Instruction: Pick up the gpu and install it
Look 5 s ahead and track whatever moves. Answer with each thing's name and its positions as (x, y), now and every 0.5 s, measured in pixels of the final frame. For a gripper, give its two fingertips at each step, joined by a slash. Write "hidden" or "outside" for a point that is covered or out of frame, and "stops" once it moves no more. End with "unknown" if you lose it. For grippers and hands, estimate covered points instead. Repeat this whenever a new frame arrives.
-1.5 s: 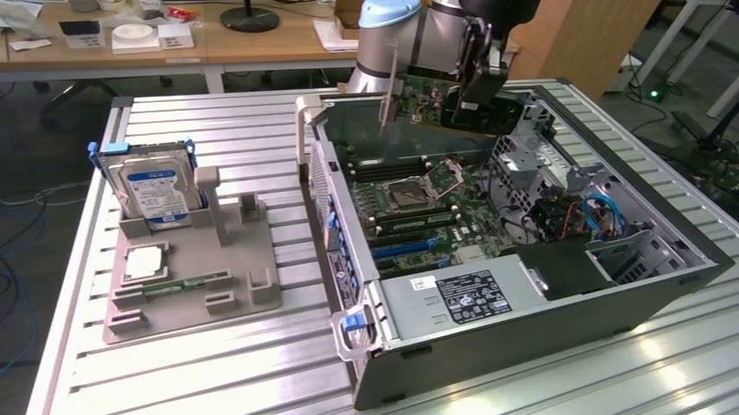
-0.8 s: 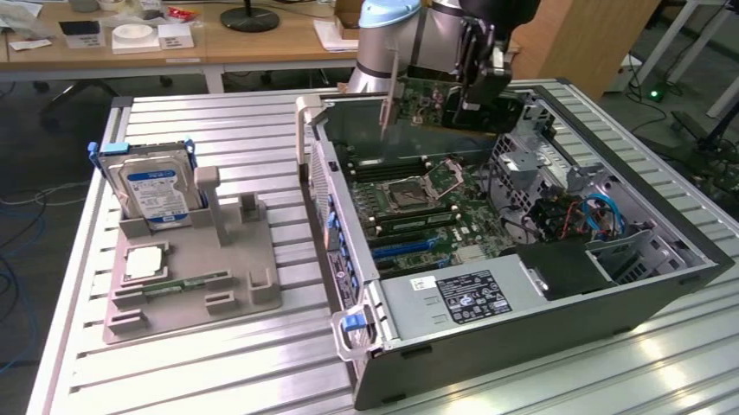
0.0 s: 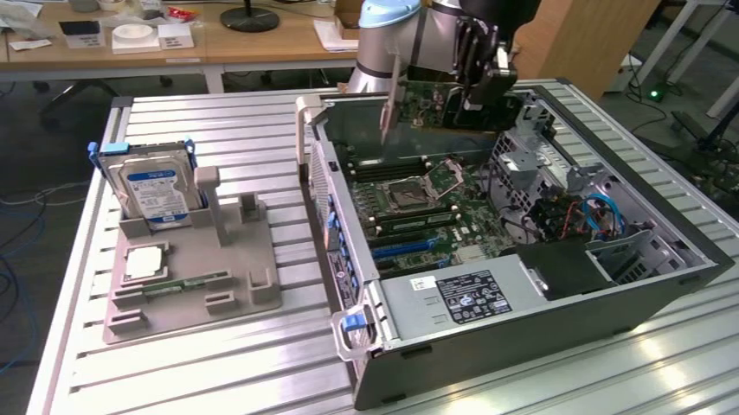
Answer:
green graphics card: (453, 107) (453, 108) (453, 109) (453, 110) (453, 110) (452, 112) (452, 114) (451, 115) (451, 117) stops

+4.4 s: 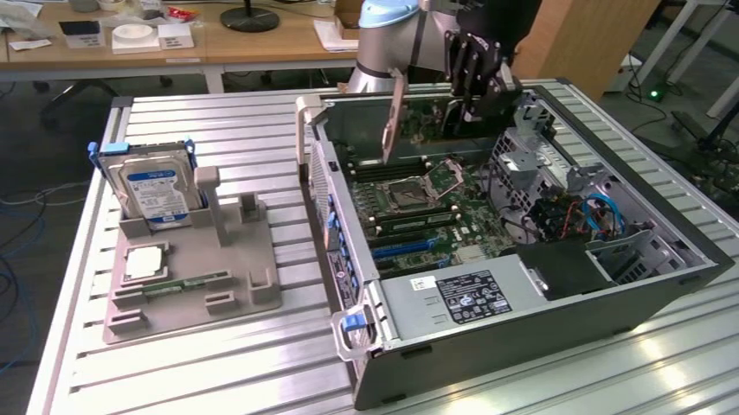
green graphics card: (450, 119) (450, 122) (450, 124) (449, 127) (449, 130) (449, 132) (449, 135) (448, 139) (447, 146) (445, 151) (444, 154)
gripper: (454, 125)/(460, 134) (454, 128)/(460, 137) (454, 130)/(459, 139) (453, 134)/(459, 143) (453, 135)/(459, 144) (453, 137)/(459, 146) (452, 139)/(458, 148) (451, 144)/(457, 153) (451, 150)/(456, 160) (450, 156)/(456, 165) (450, 158)/(455, 167)

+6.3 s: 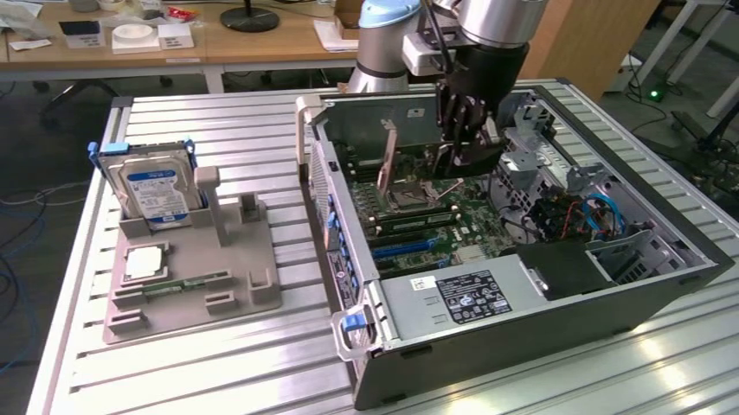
green graphics card: (441, 161) (438, 166) (434, 171) (430, 176) (428, 179) (428, 181) stops
gripper: (446, 166)/(451, 175) (442, 170)/(447, 180) (435, 174)/(440, 184) (433, 178)/(438, 187) (431, 181)/(436, 191) (431, 183)/(436, 192) stops

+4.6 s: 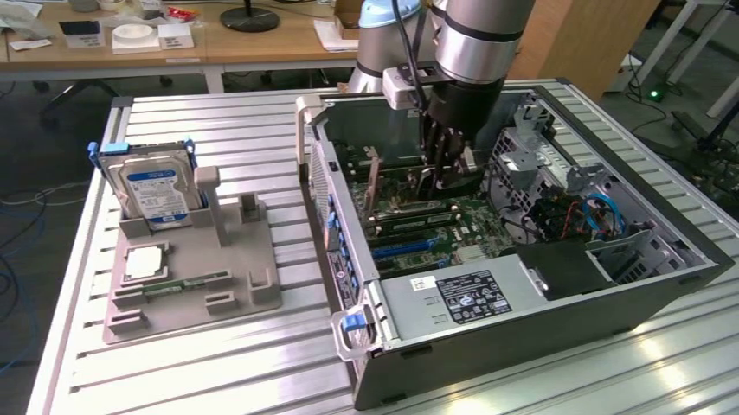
green graphics card: (425, 184) (425, 185) (425, 186) (424, 187) (423, 189) (421, 193) (420, 195) (418, 198) (416, 200) (415, 203) (413, 206)
gripper: (429, 187)/(434, 197) (429, 187)/(434, 197) (429, 187)/(434, 197) (429, 187)/(434, 197) (428, 190)/(433, 199) (427, 194)/(432, 203) (425, 196)/(430, 205) (422, 198)/(427, 207) (421, 201)/(425, 211) (419, 204)/(424, 214) (418, 208)/(423, 217)

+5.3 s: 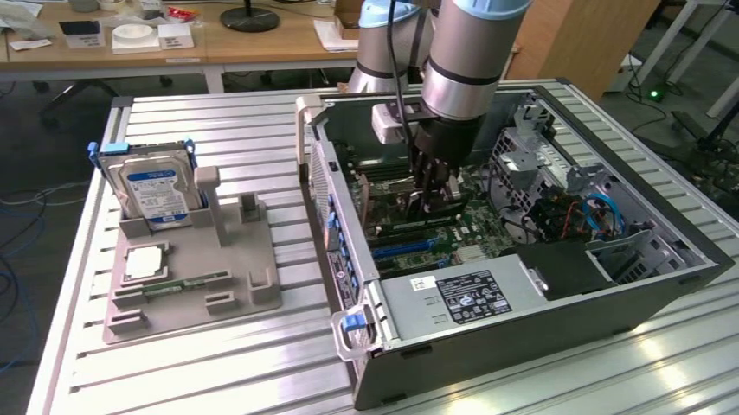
green graphics card: (412, 207) (411, 210) (410, 212) (409, 215) (409, 216) (410, 217) (410, 219) stops
gripper: (418, 208)/(422, 218) (417, 211)/(421, 220) (415, 215)/(420, 224) (414, 219)/(418, 228) (414, 219)/(418, 228) (415, 220)/(419, 229) (415, 222)/(420, 231) stops

